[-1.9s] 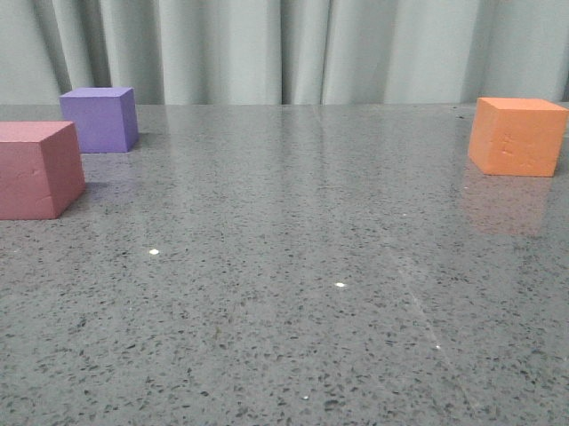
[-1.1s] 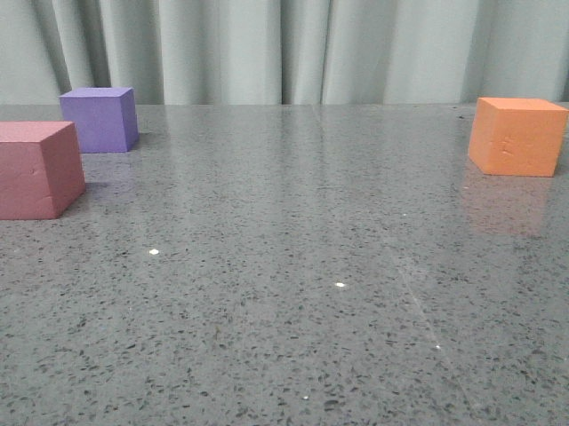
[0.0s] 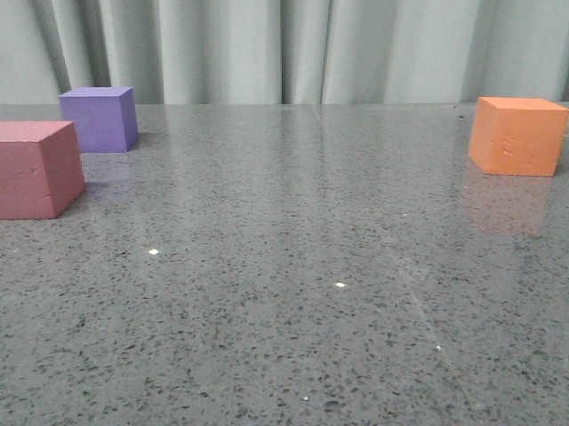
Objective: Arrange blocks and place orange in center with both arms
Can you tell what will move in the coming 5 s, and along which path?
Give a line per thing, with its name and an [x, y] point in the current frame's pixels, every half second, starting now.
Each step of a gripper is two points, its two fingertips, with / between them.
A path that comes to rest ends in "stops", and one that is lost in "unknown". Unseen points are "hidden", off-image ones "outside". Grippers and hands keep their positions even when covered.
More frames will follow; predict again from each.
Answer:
orange block: [517, 136] [517, 136] [517, 136] [517, 136] [517, 136] [517, 136] [503, 131] [430, 107] [347, 102] [285, 119] [284, 133]
robot's right gripper: outside outside outside outside [501, 40]/outside [489, 109]/[555, 111] [490, 134]/[541, 136] [431, 91]/[481, 98] [314, 93]/[367, 105] [254, 119]/[308, 125] [263, 126]/[316, 130]

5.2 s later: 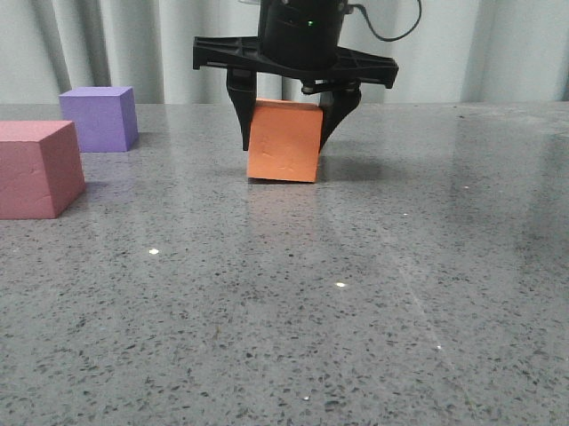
robot's right gripper: [260, 139]/[312, 143] [248, 154]/[315, 159] [244, 98]/[314, 105] outside/[312, 5] outside outside outside outside outside outside outside

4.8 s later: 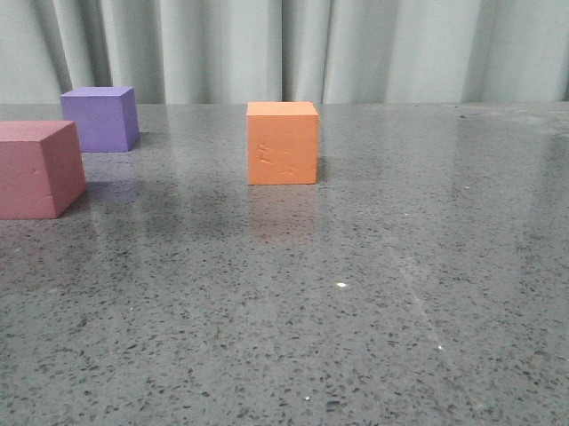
orange block: [282, 143] [282, 143] [282, 143] [282, 143] [261, 110] [241, 76] [126, 14] [75, 51] [55, 73] [57, 77] [60, 89]
robot's left gripper: outside [232, 8]/[296, 5] [245, 63]/[305, 62] [252, 119]/[310, 119] [261, 135]/[307, 134] [226, 69]/[272, 71] outside/[143, 2] [35, 50]/[85, 50] [43, 66]/[91, 65] [44, 62]/[91, 60] [54, 92]/[100, 90]

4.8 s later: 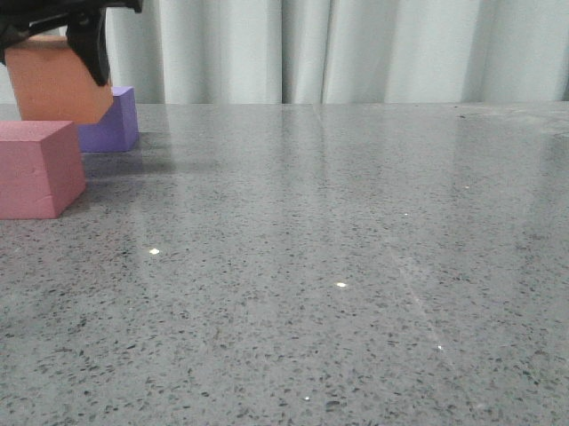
orange block: [59, 79] [63, 103] [67, 128] [69, 137] stops
robot's left gripper: [47, 73]/[94, 71] [66, 115]/[110, 114] [58, 120]/[102, 119] [62, 132]/[105, 131] [54, 143]/[120, 141] [34, 107]/[105, 106] outside outside outside outside outside

